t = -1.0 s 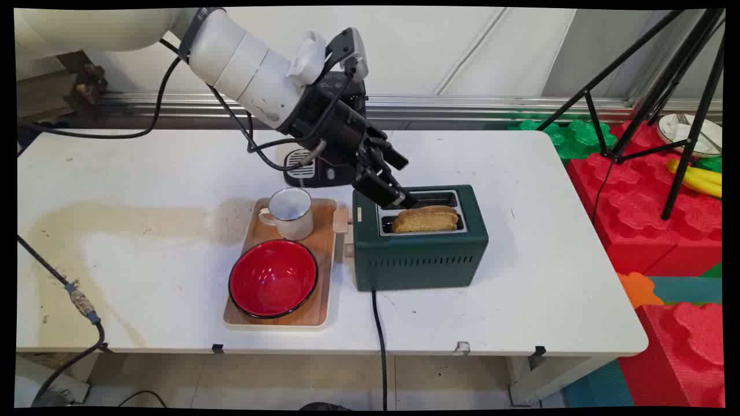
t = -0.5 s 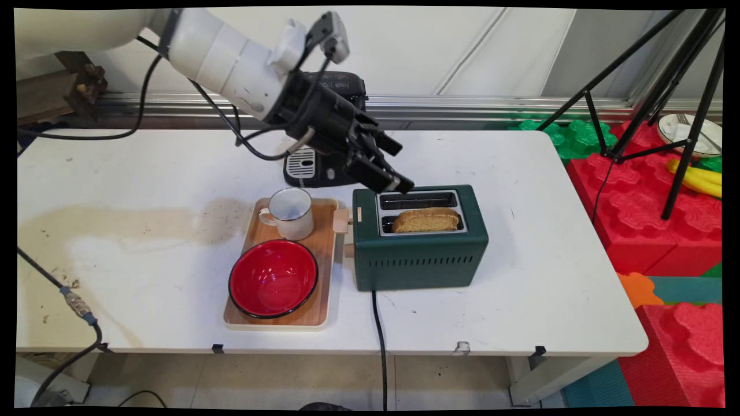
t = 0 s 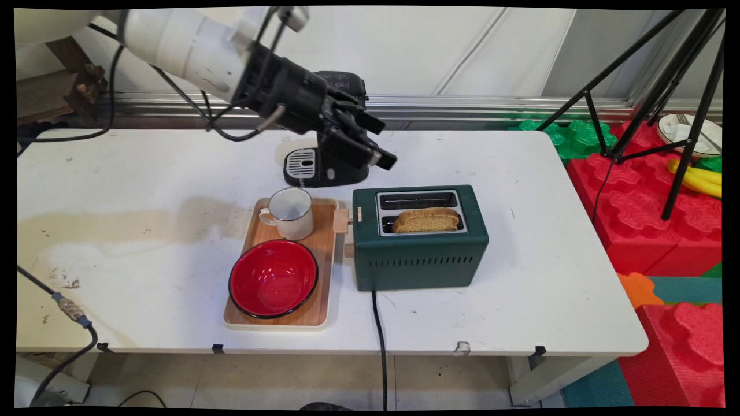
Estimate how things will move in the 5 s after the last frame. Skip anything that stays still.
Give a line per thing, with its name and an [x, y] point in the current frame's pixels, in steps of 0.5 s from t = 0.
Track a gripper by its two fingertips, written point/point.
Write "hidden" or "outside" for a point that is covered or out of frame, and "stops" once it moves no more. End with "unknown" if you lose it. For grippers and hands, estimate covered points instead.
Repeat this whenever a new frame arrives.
beige toaster lever: [341, 220] [341, 220] [341, 220] [341, 220] [341, 220] [341, 220] [341, 220] [341, 224] [341, 227] [341, 231] [342, 235]
black robot gripper: [393, 163]/[382, 127] [365, 158]/[358, 121] [339, 171]/[338, 132] [327, 182]/[329, 154] [324, 188]/[328, 180] [323, 197]/[327, 192] [327, 207]/[330, 202] [333, 214]/[337, 209] [339, 222]/[343, 217] [343, 228]/[346, 223] [341, 233]/[345, 228]

